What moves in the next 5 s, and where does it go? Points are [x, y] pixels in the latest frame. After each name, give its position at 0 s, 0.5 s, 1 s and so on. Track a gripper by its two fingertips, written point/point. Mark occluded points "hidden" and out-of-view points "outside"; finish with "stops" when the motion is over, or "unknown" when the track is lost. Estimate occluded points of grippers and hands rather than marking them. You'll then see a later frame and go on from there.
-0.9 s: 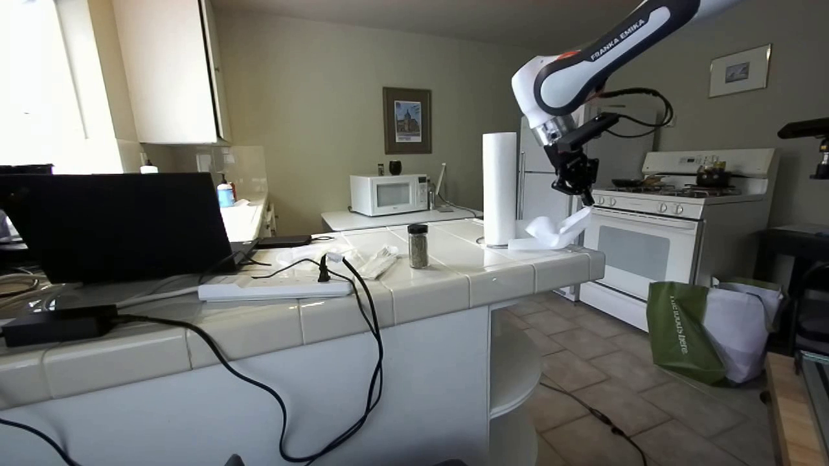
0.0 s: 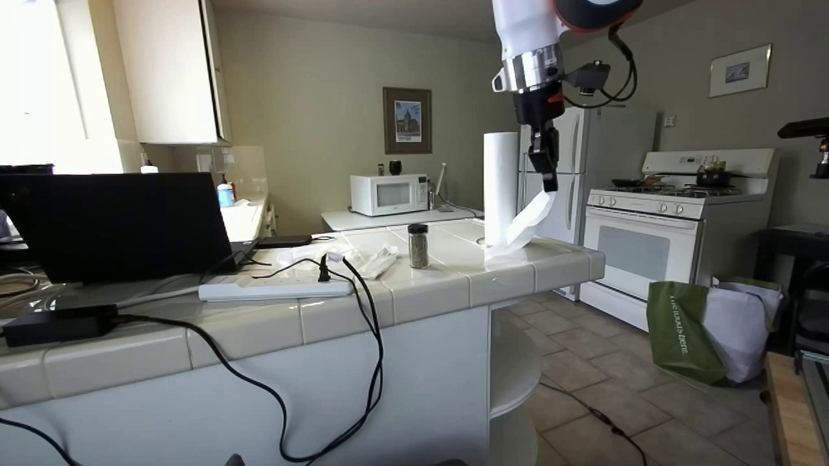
white paper towel sheet: [522, 228] [511, 221] [494, 183] [474, 142] [451, 141] [427, 143] [407, 155] [410, 173] [429, 191] [432, 207] [448, 209]
gripper: [552, 189]/[551, 189] [527, 170]/[527, 170] [504, 103]/[504, 103] [481, 68]/[480, 68] [479, 73]/[479, 73] [441, 62]/[441, 62] [409, 92]/[409, 91] [422, 114]/[422, 114] [430, 138]/[430, 138] [449, 167]/[449, 167] [456, 171]/[445, 172]

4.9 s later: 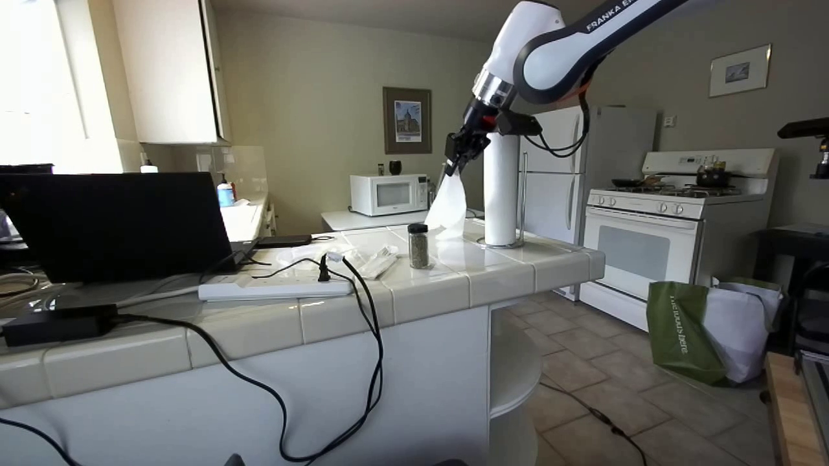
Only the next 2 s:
white paper towel sheet: [446, 211] [456, 205] [458, 215] [451, 235] [449, 238]
gripper: [456, 173]/[448, 174] [468, 155]/[444, 155] [484, 153]/[454, 155] [481, 154]/[450, 154] [515, 137]/[477, 135]

